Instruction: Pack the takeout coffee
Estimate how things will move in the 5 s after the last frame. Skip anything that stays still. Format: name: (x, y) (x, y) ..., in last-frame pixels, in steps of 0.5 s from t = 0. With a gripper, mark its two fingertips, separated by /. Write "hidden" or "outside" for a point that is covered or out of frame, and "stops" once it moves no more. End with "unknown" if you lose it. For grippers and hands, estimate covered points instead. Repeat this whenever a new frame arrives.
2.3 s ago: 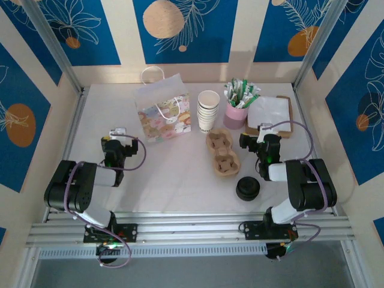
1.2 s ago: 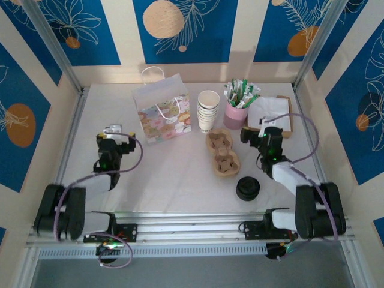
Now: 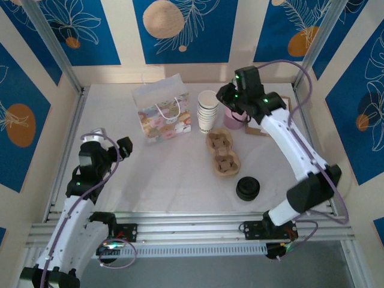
black paper cup: (208, 104) (208, 104) (207, 104) (208, 98) (211, 85) (213, 118) (189, 153) (180, 165) (181, 167) (184, 168) (185, 169)
robot's left gripper: (107, 145)/(126, 139) (108, 147)/(126, 140) (108, 148)/(126, 141) (108, 148)/(126, 141) (108, 149)/(127, 142) (104, 149)/(123, 140) (123, 162)/(134, 154) (137, 173)/(147, 166) (145, 174)/(155, 169) (146, 175)/(157, 171) (145, 177)/(157, 172)
robot's right gripper: (221, 95)/(226, 99) (215, 100)/(219, 103) (217, 101)/(219, 103) (217, 99)/(218, 99) (222, 86)/(222, 86) (230, 115)/(230, 116) (201, 153)/(201, 153) (191, 160)/(191, 160) (193, 162)/(199, 163) (225, 157)/(241, 162) (241, 174)/(258, 181)

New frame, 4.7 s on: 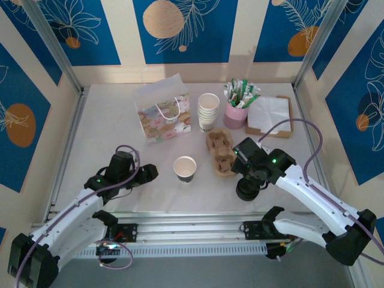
black cup lid: (248, 187) (248, 187) (248, 187) (248, 187) (248, 187) (247, 187) (247, 187) (250, 185) (229, 167) (193, 167) (188, 166)
robot's right gripper: (238, 167)/(254, 174) (241, 178)/(257, 185) (241, 181)/(257, 188) (241, 180)/(259, 189) (241, 180)/(259, 188) (241, 181)/(258, 188) (242, 181)/(258, 188) (244, 177)/(259, 184) (225, 162)/(240, 165) (188, 164)/(203, 162) (182, 164)/(197, 162)

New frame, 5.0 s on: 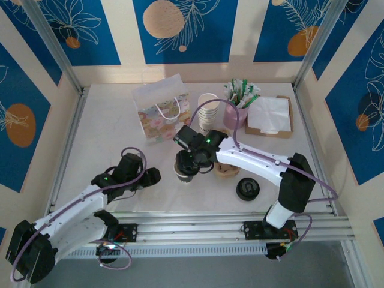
black paper cup: (185, 169) (185, 169) (185, 169) (184, 169) (184, 169) (186, 170) (189, 171) (206, 168) (242, 159) (258, 156) (259, 155)
black cup lid: (188, 166) (185, 165) (185, 166) (184, 166) (184, 166) (186, 167) (189, 167) (206, 165) (244, 156) (259, 153) (261, 151)
robot's left gripper: (145, 180)/(158, 176) (145, 181)/(158, 176) (146, 181)/(158, 177) (146, 181)/(159, 177) (147, 182)/(160, 178) (148, 182)/(161, 177) (147, 179)/(160, 175) (141, 173)/(155, 169) (132, 165)/(148, 162) (110, 140)/(128, 141) (109, 108)/(126, 112)
robot's right gripper: (182, 164)/(197, 162) (180, 164)/(195, 161) (179, 165)/(194, 163) (177, 166)/(192, 164) (178, 168)/(192, 165) (179, 167)/(193, 165) (179, 166)/(192, 164) (194, 155)/(209, 155) (248, 140)/(263, 145) (256, 149)/(269, 156) (257, 145)/(271, 152)

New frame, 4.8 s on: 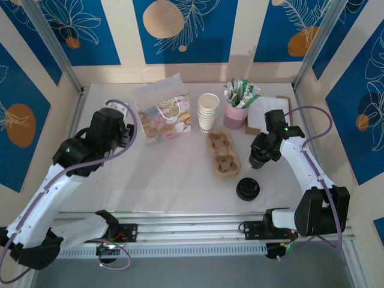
patterned paper bag: (163, 109) (163, 109) (163, 109) (163, 109) (162, 109) (161, 108) (157, 109) (160, 120) (170, 135) (174, 142) (176, 146)
robot's left gripper: (109, 121)/(128, 125) (115, 87)/(131, 91) (130, 79)/(147, 86) (132, 82)/(150, 89) (137, 87)/(144, 89) (142, 88)/(142, 88) (138, 100)/(138, 100) (151, 117)/(151, 117) (152, 138)/(152, 138) (159, 142)/(159, 142) (165, 151)/(165, 151)
robot's right gripper: (257, 147)/(269, 154) (256, 143)/(272, 151) (252, 138)/(271, 147) (245, 131)/(264, 139) (236, 132)/(256, 137) (236, 133)/(256, 138) (230, 134)/(249, 138) (224, 135)/(239, 137) (223, 145)/(234, 145) (220, 150)/(231, 150) (220, 151)/(230, 151)

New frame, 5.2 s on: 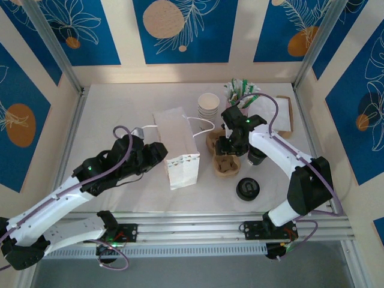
patterned paper bag: (178, 148) (176, 147) (176, 147) (176, 147) (176, 147) (176, 147) (176, 147) (176, 147) (176, 147) (178, 147) (186, 148)
cardboard cup carrier: (223, 152) (223, 152) (223, 152) (223, 152) (223, 151) (225, 146) (234, 136) (243, 127) (233, 112) (204, 107) (188, 107)
robot's left gripper: (161, 154)/(166, 150) (145, 144)/(162, 137) (113, 145)/(132, 138) (117, 151)/(137, 144) (117, 152)/(137, 144) (111, 149)/(131, 142) (108, 126)/(127, 121) (103, 137)/(109, 125) (140, 163)/(146, 154) (159, 170)/(165, 164) (174, 180)/(181, 175)
robot's right gripper: (220, 153)/(231, 152) (219, 152)/(229, 151) (219, 151)/(229, 150) (219, 152)/(228, 151) (220, 152)/(227, 151) (221, 148)/(228, 147) (228, 138)/(236, 138) (240, 128)/(249, 128) (231, 114)/(240, 113) (202, 111)/(210, 109) (186, 111)/(194, 107)

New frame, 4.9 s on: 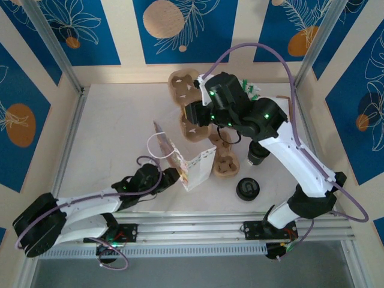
cardboard cup carrier: (190, 105) (182, 113) (179, 121) (181, 125) (182, 124) (183, 127) (180, 138) (181, 148) stops
robot's left gripper: (171, 179)/(179, 174) (163, 177)/(171, 171) (140, 168)/(154, 164) (122, 156)/(138, 151) (125, 147)/(141, 143) (126, 134)/(144, 131) (129, 128)/(148, 126) (133, 119)/(154, 122) (139, 116)/(159, 122) (142, 114)/(161, 121) (142, 114)/(161, 121)
robot's right gripper: (189, 110)/(197, 107) (178, 119)/(185, 115) (178, 125)/(184, 121) (181, 128)/(187, 124) (180, 126)/(187, 122) (183, 129)/(189, 125) (183, 134)/(188, 130) (182, 136)/(189, 132) stops

